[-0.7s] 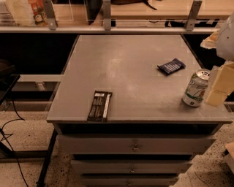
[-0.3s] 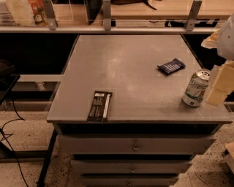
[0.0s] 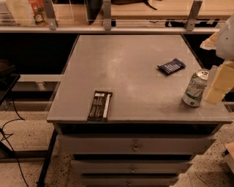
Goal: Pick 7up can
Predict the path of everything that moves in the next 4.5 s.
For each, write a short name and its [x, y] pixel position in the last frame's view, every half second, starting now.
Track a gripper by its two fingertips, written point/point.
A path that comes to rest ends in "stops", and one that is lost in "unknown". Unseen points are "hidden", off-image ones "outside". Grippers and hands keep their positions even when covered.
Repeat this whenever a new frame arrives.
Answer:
robot gripper: [207, 104]/[201, 46] [198, 108]/[193, 54] [194, 108]/[192, 57] [194, 108]/[193, 59] [193, 107]/[194, 60] [195, 106]/[197, 61] [197, 104]/[201, 61] [198, 102]/[202, 64] [197, 96]/[201, 68] [196, 92]/[201, 69]

